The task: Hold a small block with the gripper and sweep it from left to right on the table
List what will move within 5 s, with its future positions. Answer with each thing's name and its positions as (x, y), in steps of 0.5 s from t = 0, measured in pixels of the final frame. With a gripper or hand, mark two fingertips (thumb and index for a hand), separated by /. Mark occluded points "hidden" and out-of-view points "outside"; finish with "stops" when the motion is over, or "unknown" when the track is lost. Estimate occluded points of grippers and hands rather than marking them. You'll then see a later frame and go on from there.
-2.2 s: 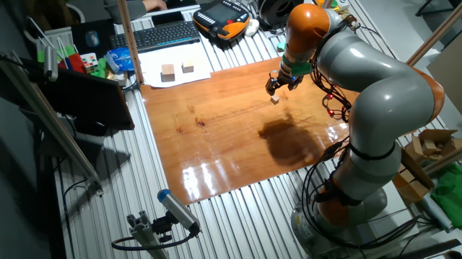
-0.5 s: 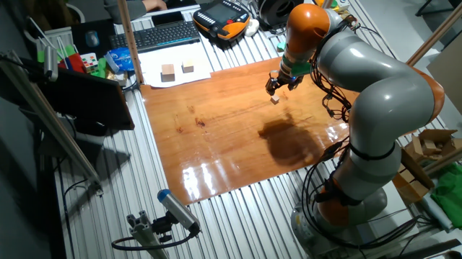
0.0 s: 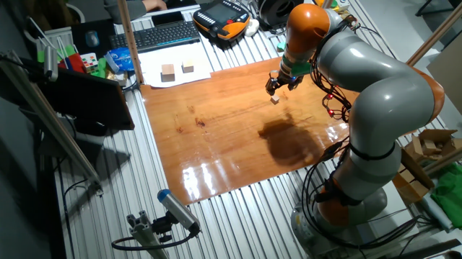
gripper: (271, 93)/(289, 89) (271, 93)/(289, 89) (273, 94)/(287, 89) (277, 95)/(283, 92) (280, 93)/(280, 93) (280, 93)/(280, 93) (279, 93)/(279, 93) (279, 93)/(280, 93) (276, 90)/(281, 88) (271, 89)/(281, 86) (271, 90)/(281, 86)

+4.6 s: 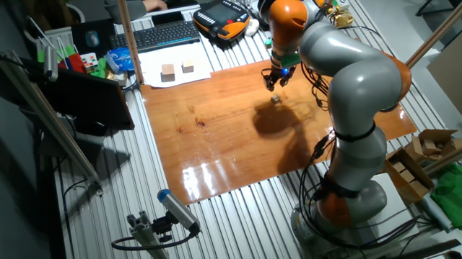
gripper: (271, 90)/(281, 86) (270, 92)/(279, 87) (269, 93)/(279, 88) (270, 94)/(279, 89) (270, 95)/(279, 89) (270, 94)/(279, 89) (269, 98)/(279, 93) (270, 99)/(279, 94) (270, 100)/(278, 95) stops

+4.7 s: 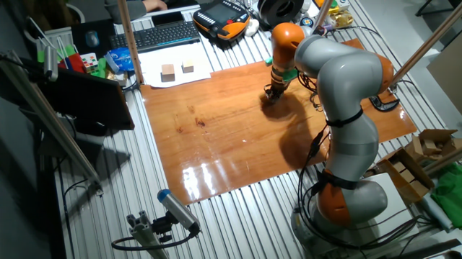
small wooden block: (275, 99) (275, 99) (275, 99) (275, 99) (275, 99) (274, 99) (273, 99) (269, 98) (265, 98) (262, 98) (260, 98)
human hand: (158, 9)/(166, 9) (158, 9)/(166, 9) (158, 9)/(166, 9) (153, 11)/(162, 9) (139, 14)/(144, 13) (137, 14)/(143, 13) (136, 14)/(142, 14) outside outside outside outside
gripper: (272, 100)/(277, 97) (272, 100)/(277, 97) (272, 99)/(277, 97) (272, 99)/(277, 97) (272, 99)/(277, 97) (272, 99)/(277, 98) (269, 98)/(274, 97) (266, 97)/(271, 96) (262, 97)/(267, 95) (260, 97)/(265, 96) (256, 98)/(262, 96)

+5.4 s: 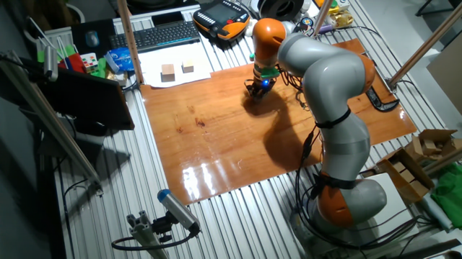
small wooden block: (258, 99) (254, 100) (250, 101) (248, 103) (245, 104) (241, 106) (237, 109) (234, 111) stops
gripper: (255, 98)/(260, 97) (251, 100)/(257, 98) (248, 101)/(254, 100) (245, 102)/(251, 101) (241, 104)/(247, 103) (238, 106)/(243, 105) (234, 108)/(240, 107) (231, 110)/(237, 109) (226, 111)/(235, 110) (231, 106)/(240, 105) (248, 97)/(248, 97)

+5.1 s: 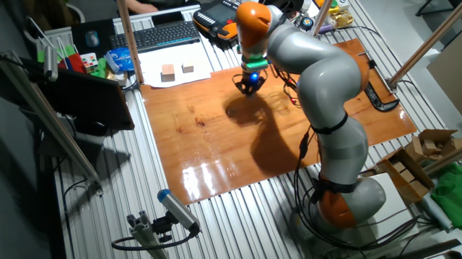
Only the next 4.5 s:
human hand: (150, 11)/(158, 10) (156, 5)/(161, 7) (159, 2)/(163, 6) (157, 3)/(161, 8) stops
gripper: (250, 97)/(250, 97) (260, 96)/(260, 96) stops

